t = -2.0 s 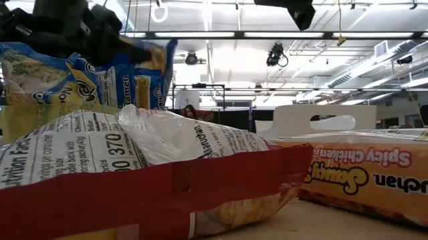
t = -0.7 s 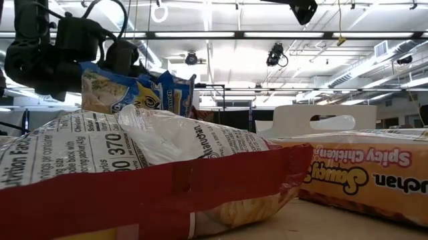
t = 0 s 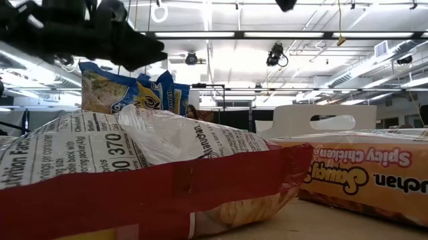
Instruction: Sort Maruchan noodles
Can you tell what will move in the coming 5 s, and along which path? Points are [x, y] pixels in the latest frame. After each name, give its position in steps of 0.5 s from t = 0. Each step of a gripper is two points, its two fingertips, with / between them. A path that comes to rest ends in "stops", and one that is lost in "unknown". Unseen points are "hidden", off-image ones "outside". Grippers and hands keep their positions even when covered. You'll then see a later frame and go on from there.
dark red and white ramen packet: [139, 176] [139, 176] [138, 176] [138, 176] [136, 176] [130, 176] [114, 175] [100, 175] stops
orange Saucy Noods packet: [364, 173] [358, 173] [352, 173] [346, 173] [343, 172] [338, 160] [321, 101] [310, 52] [318, 53] [320, 75] [322, 97]
robot's left gripper: [167, 55]/[165, 46] [155, 20]/[144, 2] outside outside [127, 6]/outside [119, 37]/[78, 5] [128, 2]/outside outside outside outside outside
robot's right gripper: outside outside outside [381, 57]/[371, 82] outside outside/[399, 175] [397, 186]/[395, 185] outside [334, 9]/[334, 9] [336, 40]/[335, 40] [353, 66]/[352, 67]

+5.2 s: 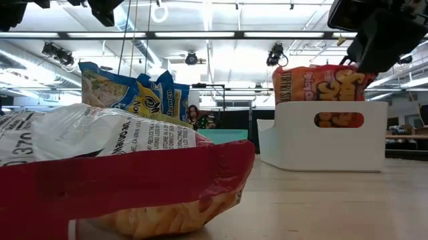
orange Saucy Noods packet: [323, 105] [334, 122] [338, 128] [338, 128] [344, 126] [360, 123] stops
white plastic bin: [323, 137] [323, 137] [323, 137] [323, 137] [329, 136] [342, 135] stops
robot's left gripper: outside outside outside outside outside outside [154, 2]/outside stops
robot's right gripper: [361, 73]/[359, 76] [339, 47]/[331, 56] [344, 65]/[328, 68] [303, 94]/[297, 92] [302, 141]/[302, 141] [296, 123]/[296, 123] [300, 99]/[301, 99] [297, 141]/[305, 137] [306, 151]/[311, 146] [306, 137]/[306, 136] [305, 132]/[308, 129]

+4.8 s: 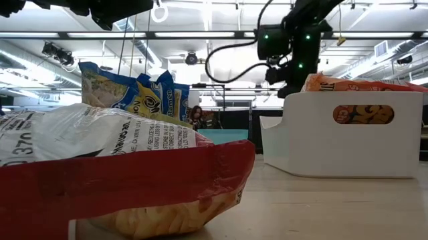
teal plastic bin: [221, 141] [221, 141] [235, 143] stops
orange noodle packet with white label: hidden hidden hidden hidden [309, 114] [313, 98] [316, 88] [312, 103] [308, 117] [306, 123] [306, 123]
robot's left gripper: [154, 4]/outside [154, 4]/outside [154, 5]/outside [154, 5]/outside [154, 5]/outside outside outside [116, 58]/[121, 50] [55, 88]/[45, 87] [11, 116]/outside outside
robot's right gripper: [299, 119]/[300, 119] [311, 153]/[318, 143] [318, 153]/[324, 145] [320, 140]/[320, 140] [304, 73]/[304, 73] [314, 24]/[314, 24] [324, 70]/[323, 70] [305, 95]/[300, 94] [302, 78]/[297, 77] [299, 27]/[294, 35] [308, 11]/[304, 24]

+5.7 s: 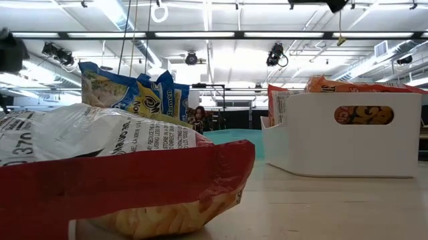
orange Saucy Noods packet: hidden hidden [91, 3] [176, 7] [213, 7] [231, 11] [293, 47] [307, 81] [304, 94] [304, 100] [304, 106]
robot's left gripper: outside outside outside outside outside outside outside outside [152, 37]/[148, 24] [127, 83]/[129, 79] [124, 103]/[131, 104]
robot's right gripper: outside/[289, 2] outside outside outside outside outside [283, 24]/[280, 33] [292, 55]/[289, 64] [293, 71]/[288, 79] [320, 62]/[309, 66] [352, 42]/[322, 59]

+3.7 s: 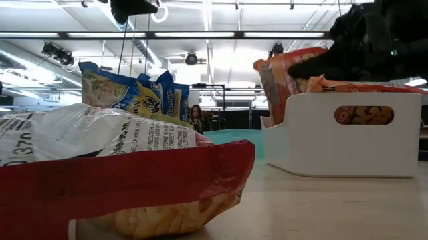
orange Saucy Noods packet: [360, 123] [360, 123] [360, 123] [355, 123] [331, 122] [308, 122] stops
white plastic bin: [342, 135] [342, 135] [342, 135] [341, 136] [333, 136] [324, 137] stops
orange Saucy Noods packet: [304, 91] [304, 96] [304, 102] [304, 108] [301, 115] [299, 123] stops
robot's left gripper: [158, 10]/outside [145, 52]/[143, 41] [125, 91]/[131, 90] [127, 109]/[133, 110] [126, 110]/[132, 113] [127, 110]/[133, 112] [129, 127]/[135, 130] [126, 140]/[134, 146] [118, 143]/[123, 148] [124, 129]/[125, 129] [151, 71]/[151, 71]
robot's right gripper: [287, 72]/[284, 79] [304, 89]/[297, 93] [320, 23]/[305, 36] [362, 87]/[331, 94] [317, 85]/[308, 81] [306, 92]/[299, 87] [304, 49]/[297, 51] [301, 47]/[296, 50] [301, 47]/[296, 50] [304, 49]/[297, 51] [286, 23]/[279, 25]

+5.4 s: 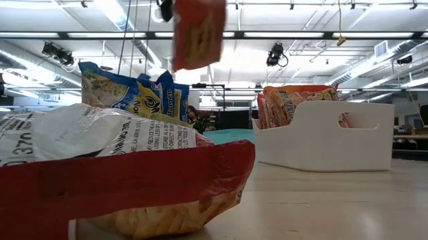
red-orange Saucy Noods packet: [199, 31] [249, 24] [273, 17] [294, 32] [315, 53] [326, 80] [327, 97] [330, 108] stops
robot's left gripper: [203, 3]/[203, 3] outside outside outside outside outside [225, 29]/[226, 17] [252, 8]/outside outside [243, 1]/outside outside
robot's right gripper: outside outside outside outside [305, 11]/[296, 23] [312, 65]/[304, 74] [323, 33]/[305, 49] outside outside outside outside

